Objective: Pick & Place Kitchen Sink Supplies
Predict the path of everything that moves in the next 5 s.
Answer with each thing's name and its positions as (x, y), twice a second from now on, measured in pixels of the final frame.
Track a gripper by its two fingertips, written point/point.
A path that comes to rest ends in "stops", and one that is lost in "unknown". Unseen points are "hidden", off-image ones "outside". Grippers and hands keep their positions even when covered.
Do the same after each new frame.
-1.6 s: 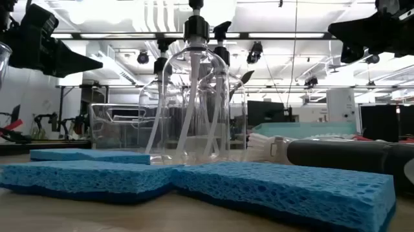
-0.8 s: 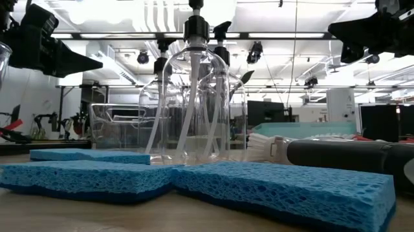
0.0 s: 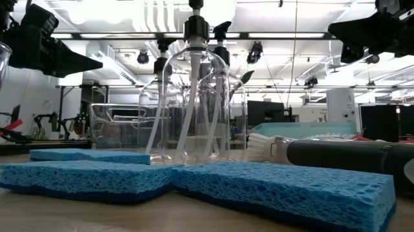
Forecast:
robot's right gripper: (328, 29)/(328, 29) (328, 26)/(328, 26) (333, 12)/(332, 12) (302, 19)/(293, 35) (260, 36)/(253, 51) (228, 45)/(223, 61) (220, 53)/(218, 67) (217, 54)/(216, 66) (217, 54)/(216, 66) (220, 61)/(219, 71) (249, 58)/(246, 72)

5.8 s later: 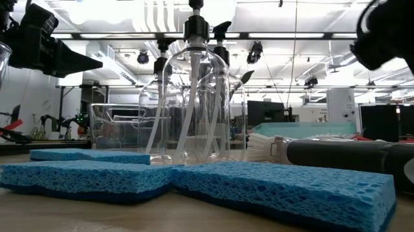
red and white bottle brush: (404, 146) (404, 146) (404, 146) (410, 139) (406, 106) (372, 97) (333, 95) (305, 99) (303, 118) (306, 132) (307, 139)
black-handled dish brush with scraper: (378, 152) (378, 152) (378, 152) (375, 152) (370, 152) stops
robot's right gripper: outside outside outside outside outside (327, 77)/(328, 80) (285, 59)/(287, 61) (286, 100)/(287, 100) (283, 120)/(285, 121) (286, 132)/(288, 132) (286, 130)/(291, 131)

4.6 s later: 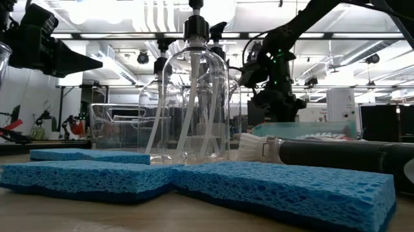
robot's right gripper: (286, 133)/(288, 133) (290, 126)/(296, 127) (295, 92)/(302, 95) (318, 70)/(325, 75) (358, 83)/(365, 86) (380, 121)/(387, 122) (380, 139)/(389, 142) (382, 144)/(394, 147) (375, 130)/(384, 136) (387, 142)/(397, 144) (398, 156)/(405, 156)

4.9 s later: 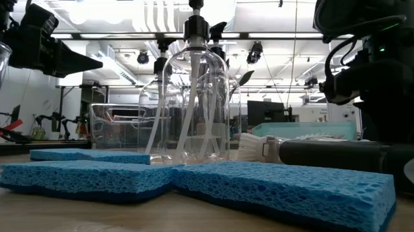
red and white bottle brush: hidden (404, 146) (405, 110) (333, 87) (304, 93) (302, 119) (303, 130) (305, 137) stops
robot's right gripper: (398, 158)/(407, 158) (400, 148)/(402, 148) (398, 106)/(400, 107) (301, 69)/(302, 69) (286, 93)/(287, 93) (282, 120)/(283, 120) (283, 129)/(284, 129) (281, 131)/(286, 130) (287, 110)/(295, 111) (294, 80)/(302, 84) (316, 80)/(322, 86)

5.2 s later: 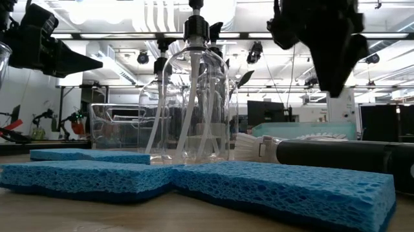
black-handled dish brush with scraper: (365, 152) (365, 152) (365, 152) (365, 152) (361, 146) (354, 97) (337, 80) (319, 92) (300, 104) (300, 124) (301, 128)
clear pump bottle: (213, 99) (213, 99) (213, 99) (213, 99) (203, 99) stops
robot's right gripper: (328, 89)/(336, 95) (338, 119)/(347, 124) (355, 145)/(370, 146) (367, 165)/(380, 164) (378, 157)/(381, 157) (366, 101)/(370, 104) (311, 65)/(315, 69) (294, 79)/(299, 81) (291, 107)/(295, 107) (294, 130)/(299, 130) (292, 128)/(301, 128)

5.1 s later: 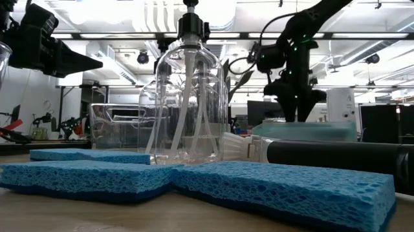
black-handled dish brush with white bristles: (338, 159) (338, 159) (338, 159) (338, 159) (338, 159) (344, 159) (342, 137) (340, 114) (320, 112) (301, 111) (282, 109)
robot's right gripper: (291, 125)/(301, 125) (286, 103)/(298, 107) (290, 89)/(303, 97) (286, 96)/(301, 109) (288, 127)/(303, 137) (292, 160)/(307, 165) (308, 156)/(316, 159) (316, 118)/(320, 120) (278, 64)/(283, 67) (280, 81)/(287, 81) (272, 109)/(278, 109)

